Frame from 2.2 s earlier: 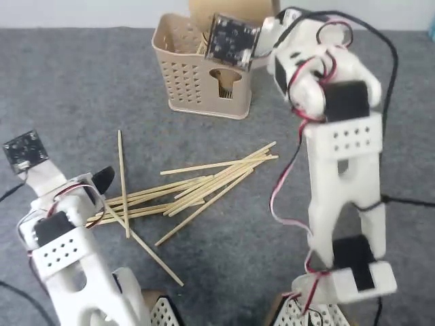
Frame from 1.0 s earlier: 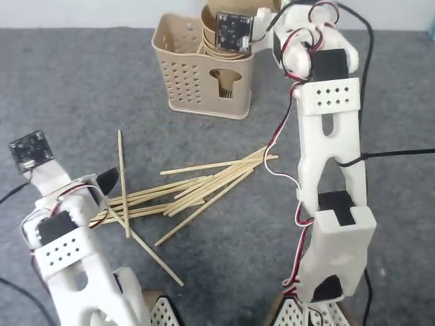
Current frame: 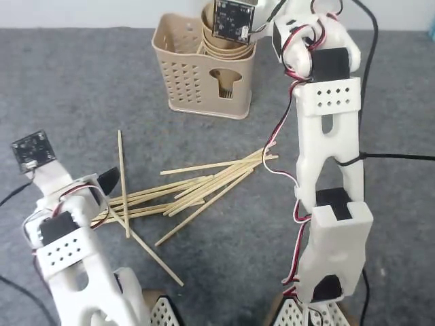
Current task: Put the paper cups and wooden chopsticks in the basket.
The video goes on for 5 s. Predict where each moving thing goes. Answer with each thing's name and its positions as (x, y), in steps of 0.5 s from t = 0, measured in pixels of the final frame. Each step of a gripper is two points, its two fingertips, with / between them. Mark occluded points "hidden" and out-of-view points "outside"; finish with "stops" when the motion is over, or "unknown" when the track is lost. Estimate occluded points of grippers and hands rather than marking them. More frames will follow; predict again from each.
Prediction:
brown paper cup: (235, 8) (232, 8) (230, 8) (227, 9) (224, 10) (222, 11) (222, 12) (219, 18) (217, 19) (216, 15) (219, 14)
left gripper: (78, 183)/(118, 168) (86, 183)/(125, 169) stops
right gripper: (258, 1)/(261, 0) (253, 0)/(257, 0) outside (231, 0)/(239, 0) (226, 0)/(234, 0) (217, 0)/(225, 0) (208, 1)/(216, 0) (199, 3)/(207, 0) (199, 4)/(208, 1) (215, 1)/(223, 0) (243, 3)/(249, 0)

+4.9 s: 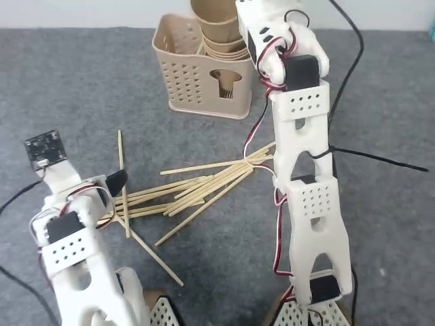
brown paper cup: (218, 14) (224, 17) (218, 14) (221, 15) (221, 17) (226, 36) stops
left gripper: (87, 183)/(126, 170) (87, 183)/(126, 170) (87, 183)/(126, 170) (87, 183)/(126, 170) (87, 183)/(126, 170) (87, 183)/(126, 170) (89, 183)/(128, 170) (97, 182)/(136, 174) (105, 177)/(142, 172) (111, 173)/(144, 169) (116, 172)/(143, 168)
right gripper: (242, 3)/(249, 0) (245, 4)/(252, 1) (227, 0)/(239, 0) (219, 2)/(235, 0) (217, 0)/(234, 0) (217, 30)/(232, 26) (215, 3)/(233, 0) (245, 49)/(262, 46) (269, 109)/(284, 106) (278, 168)/(287, 166) (279, 181)/(287, 179)

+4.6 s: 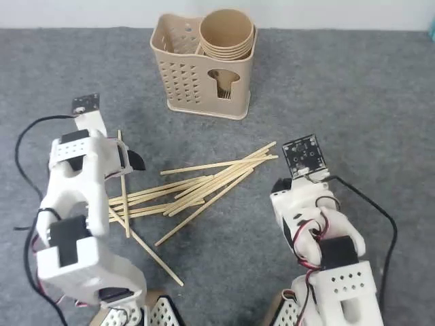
wooden chopstick: (124, 184) (124, 184) (124, 163) (124, 111) (125, 59) hidden hidden (198, 43) stops
left gripper: (113, 173)/(145, 168) (116, 172)/(143, 168) (118, 149)/(139, 146) (118, 92)/(133, 89) (117, 36)/(128, 32) (127, 0)/(135, 0) (143, 0)/(151, 0) (150, 5)/(202, 3) (136, 88)/(196, 86) (163, 160)/(208, 178) (189, 167)/(219, 193)

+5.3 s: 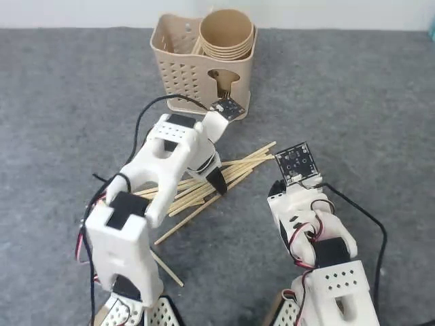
wooden chopstick: (219, 165) (221, 170) (216, 161) (201, 132) (185, 103) (174, 84) (170, 83) stops
wooden chopstick: (216, 182) (212, 179) (205, 168) (194, 143) (183, 118) (174, 103) (169, 103) stops
wooden chopstick: (220, 185) (214, 182) (208, 170) (200, 144) (192, 117) (190, 102) (195, 103) stops
wooden chopstick: (204, 207) (194, 199) (189, 195) (190, 196) stops
wooden chopstick: (141, 242) (136, 244) (133, 248) (129, 253) (126, 258) (124, 261) stops
wooden chopstick: (146, 192) (144, 198) (142, 201) (143, 200) stops
wooden chopstick: (155, 195) (156, 197) (159, 196) (164, 190) (170, 184) (173, 180) stops
wooden chopstick: (143, 210) (141, 211) (140, 214) (142, 221) (144, 227) (145, 231) stops
wooden chopstick: (143, 214) (141, 215) (140, 219) (142, 225) (144, 231) (145, 235) stops
left gripper: (200, 166)/(224, 194) (204, 171)/(216, 188) (203, 157)/(209, 165) (195, 111)/(202, 116) (187, 66)/(195, 67) (178, 31)/(186, 30) (166, 9)/(174, 8) (155, 6)/(173, 5) (144, 16)/(179, 14) (132, 26)/(184, 24) (125, 76)/(176, 70)

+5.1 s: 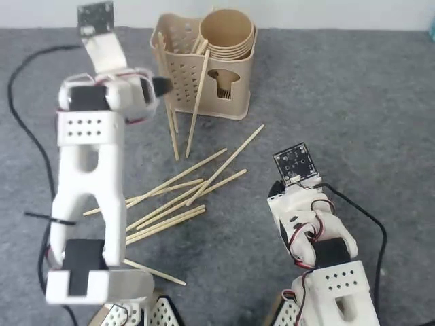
wooden chopstick: (169, 83) (169, 83) (169, 83) (156, 90) (145, 95) stops
wooden chopstick: (167, 103) (167, 103) (167, 103) (154, 114) (141, 125) (128, 138) (122, 143) (120, 143) stops
wooden chopstick: (197, 103) (197, 103) (197, 103) (197, 103) (197, 103) (197, 103) (197, 103) (194, 103) (188, 103) hidden hidden
left gripper: (124, 91)/(172, 84) (150, 106)/(192, 104) (162, 102)/(183, 101) (150, 90)/(163, 88) (144, 84)/(155, 82) (162, 105)/(194, 105) (178, 114)/(209, 117) (184, 114)/(201, 118) (185, 113)/(190, 115) (179, 75)/(185, 77) (173, 38)/(179, 38)

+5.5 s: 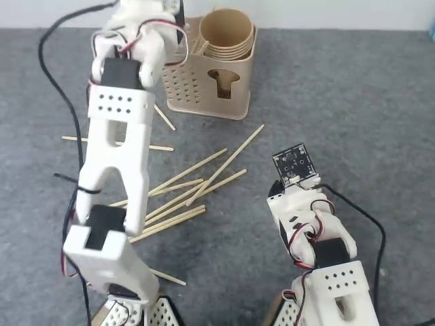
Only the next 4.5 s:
wooden chopstick: (145, 95) (145, 95) (145, 95) (145, 95) (145, 95) (144, 97) (142, 98) (136, 80) hidden hidden
left gripper: (167, 0)/(174, 0) (148, 26)/(165, 22) (128, 52)/(156, 43) (109, 77)/(147, 65) (127, 94)/(150, 83) (133, 97)/(148, 89) (136, 96)/(144, 92) (132, 75)/(137, 73) (139, 14)/(145, 13) (156, 0)/(163, 0)

